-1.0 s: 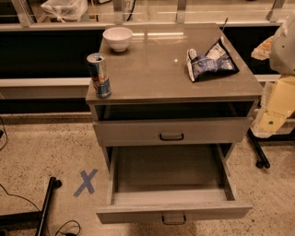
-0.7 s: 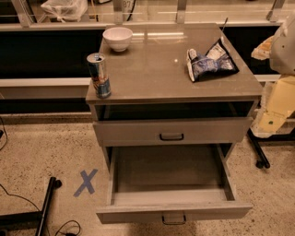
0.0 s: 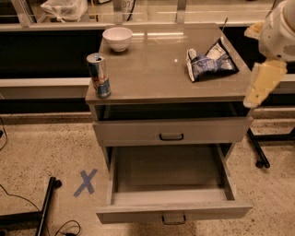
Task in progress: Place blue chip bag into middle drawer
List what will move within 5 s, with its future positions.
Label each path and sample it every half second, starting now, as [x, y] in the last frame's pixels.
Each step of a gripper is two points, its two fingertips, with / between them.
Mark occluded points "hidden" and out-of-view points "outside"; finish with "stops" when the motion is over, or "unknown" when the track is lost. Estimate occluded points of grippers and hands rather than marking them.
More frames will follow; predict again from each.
blue chip bag: [212, 62] [212, 62] [212, 62] [212, 62] [212, 62] [211, 62] [209, 63] [219, 60] [243, 59] [233, 91] [225, 111]
yellow two-finger gripper: [249, 105]/[246, 33] [236, 77]/[233, 13] [221, 64]/[212, 9] [214, 73]/[202, 27] [211, 79]/[200, 40] [207, 80]/[198, 49] [202, 73]/[199, 56] [215, 66]/[213, 49] [240, 64]/[241, 46] [232, 94]/[233, 76] [224, 113]/[226, 96]

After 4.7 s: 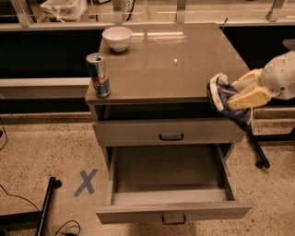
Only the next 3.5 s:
blue chip bag: [230, 102] [222, 115] [215, 128] [208, 146] [204, 171] [199, 176] [195, 182] [192, 185]
yellow two-finger gripper: [229, 105]/[231, 87] [222, 118]/[223, 101] [215, 131]/[216, 115] [209, 148]/[209, 133] [206, 175]/[206, 161] [199, 179]/[199, 167] [192, 183]/[193, 172] [187, 186]/[189, 176]

